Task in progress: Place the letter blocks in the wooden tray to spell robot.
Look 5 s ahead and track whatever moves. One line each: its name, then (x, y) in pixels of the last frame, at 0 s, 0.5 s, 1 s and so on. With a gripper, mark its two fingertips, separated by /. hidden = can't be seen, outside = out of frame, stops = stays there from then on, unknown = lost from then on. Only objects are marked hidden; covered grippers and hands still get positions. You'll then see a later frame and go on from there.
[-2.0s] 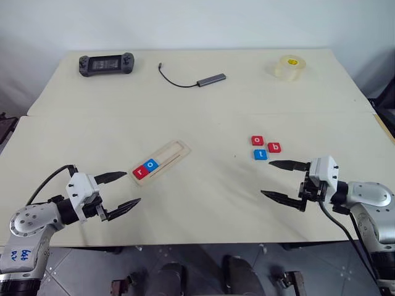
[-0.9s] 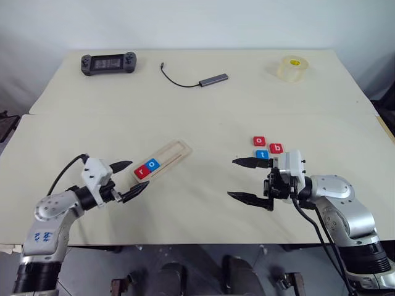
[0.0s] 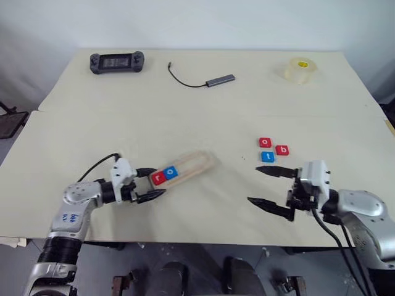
wooden tray: (183, 170) (216, 183) (215, 183) (214, 183) stops
red letter r block: (159, 178) (192, 180) (191, 180) (190, 180) stops
blue letter o block: (170, 173) (205, 180) (204, 180) (203, 180) stops
red letter b block: (282, 150) (278, 149) (278, 148) (276, 148) (276, 148) (276, 148) (275, 147) (288, 150) (281, 179) (281, 181) (278, 179)
red letter o block: (265, 142) (262, 141) (261, 142) (260, 141) (260, 141) (260, 141) (259, 140) (259, 140) (257, 139) (260, 140) (257, 139)
blue letter t block: (267, 157) (264, 155) (264, 156) (262, 155) (262, 154) (260, 152) (259, 149) (255, 149) (254, 149) (257, 149) (253, 149)
left gripper: (157, 170)/(167, 190) (193, 171)/(193, 194) (174, 174)/(177, 198) (149, 177)/(157, 204) (146, 178)/(156, 205) (148, 176)/(160, 203) (150, 174)/(163, 201) (161, 169)/(172, 197) (172, 168)/(180, 197) (170, 170)/(177, 199) (175, 173)/(181, 204)
right gripper: (255, 168)/(247, 198) (285, 195)/(272, 221) (295, 175)/(276, 194) (306, 149)/(281, 160) (294, 138)/(272, 144) (287, 140)/(271, 146) (280, 143)/(270, 147) (289, 147)/(281, 150) (283, 175)/(273, 178) (304, 160)/(282, 171) (286, 172)/(281, 196)

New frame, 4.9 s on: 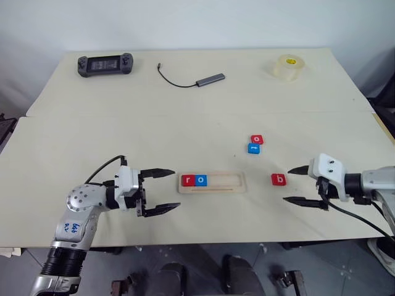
red letter b block: (278, 179) (277, 179) (255, 180) (224, 181) (215, 181) stops
left gripper: (175, 172)/(181, 203) (174, 175)/(181, 207) (172, 176)/(179, 207) (168, 177)/(178, 207) (166, 178)/(177, 207) (167, 175)/(177, 205) (167, 175)/(177, 205) (161, 171)/(172, 199) (161, 166)/(172, 193) (165, 165)/(175, 192) (165, 167)/(176, 194)
right gripper: (288, 172)/(283, 199) (278, 171)/(276, 187) (255, 174)/(255, 187) (225, 173)/(225, 190) (216, 170)/(217, 192) (223, 183)/(223, 187) (228, 179)/(228, 183) (283, 174)/(268, 187) (311, 159)/(287, 174) (291, 139)/(267, 152) (281, 132)/(260, 143)

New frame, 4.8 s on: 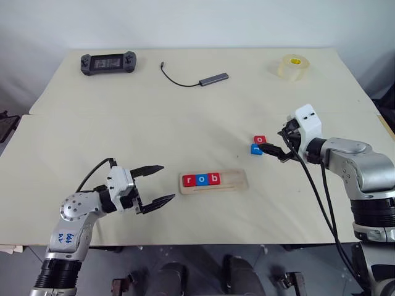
red letter o block: (260, 140) (267, 136) (274, 133) (280, 143) (274, 162) (269, 181) (271, 181) (256, 178) (230, 175) (225, 178) (226, 178)
left gripper: (164, 167)/(175, 194) (167, 166)/(178, 194) (169, 166)/(180, 194) (175, 165)/(185, 194) (174, 166)/(183, 194) (174, 166)/(182, 195) (169, 171)/(178, 199) stops
right gripper: (281, 133)/(258, 145) (281, 131)/(263, 140) (280, 129)/(268, 135) (281, 141)/(272, 144) (284, 151)/(272, 165) (286, 162)/(273, 186) (272, 170)/(269, 191) (254, 172)/(253, 185) (227, 169)/(227, 183) (224, 172)/(224, 185) (229, 176)/(229, 185)

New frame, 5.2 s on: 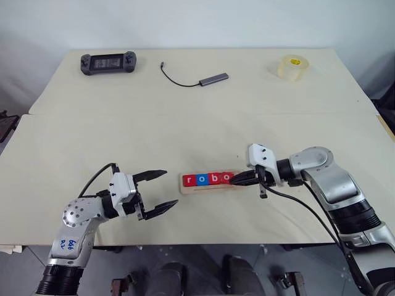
blue letter t block: hidden hidden (254, 149) hidden (258, 150) (258, 150) (254, 149) (255, 149) (254, 149) (253, 162) (259, 168)
left gripper: (167, 171)/(178, 200) (167, 171)/(178, 199) (169, 170)/(180, 199) (168, 171)/(180, 199) (167, 172)/(178, 200) (165, 171)/(176, 198) (164, 164)/(175, 191) stops
right gripper: (230, 179)/(230, 183) (229, 173)/(230, 176) (235, 179)/(235, 183) (232, 176)/(232, 178) (243, 168)/(241, 175) (280, 159)/(266, 175) (294, 151)/(273, 166) (275, 143)/(254, 154) (262, 144)/(243, 152) (259, 157)/(246, 166) (262, 162)/(255, 173)

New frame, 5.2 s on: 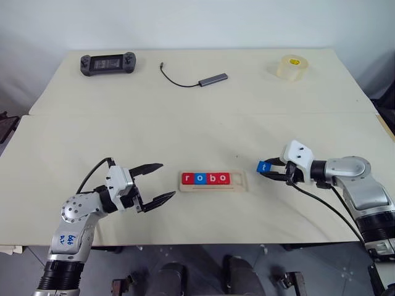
blue letter t block: (264, 167) (265, 166) (265, 166) (265, 166) (264, 171) (264, 176) (266, 178) (265, 178) (265, 178) (254, 173) (243, 174)
left gripper: (164, 165)/(176, 192) (165, 165)/(177, 193) (166, 167)/(178, 195) (166, 167)/(177, 195) (168, 169)/(178, 196) (169, 170)/(179, 198) (169, 172)/(179, 200) (169, 171)/(177, 199) (170, 172)/(177, 203) (171, 171)/(179, 202) (172, 170)/(180, 200)
right gripper: (264, 161)/(260, 173) (277, 148)/(265, 167) (284, 156)/(261, 165) (272, 163)/(255, 166) (271, 168)/(257, 173) (270, 173)/(259, 179) (278, 171)/(258, 184) (279, 164)/(273, 187) (264, 166)/(265, 186) (253, 167)/(254, 180) (241, 164)/(242, 182)

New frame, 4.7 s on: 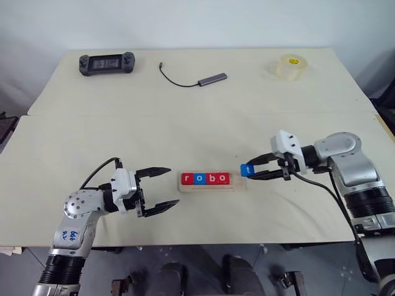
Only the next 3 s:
blue letter t block: (247, 170) (240, 176) (237, 178) stops
left gripper: (172, 170)/(180, 200) (172, 170)/(180, 200) (169, 171)/(178, 201) (164, 171)/(173, 201) (163, 167)/(172, 196) (167, 166)/(177, 196) (168, 166)/(177, 197)
right gripper: (246, 163)/(247, 178) (237, 165)/(238, 185) (247, 162)/(245, 186) (263, 160)/(258, 184) (251, 173)/(249, 182) (244, 176)/(244, 179) (254, 173)/(253, 181)

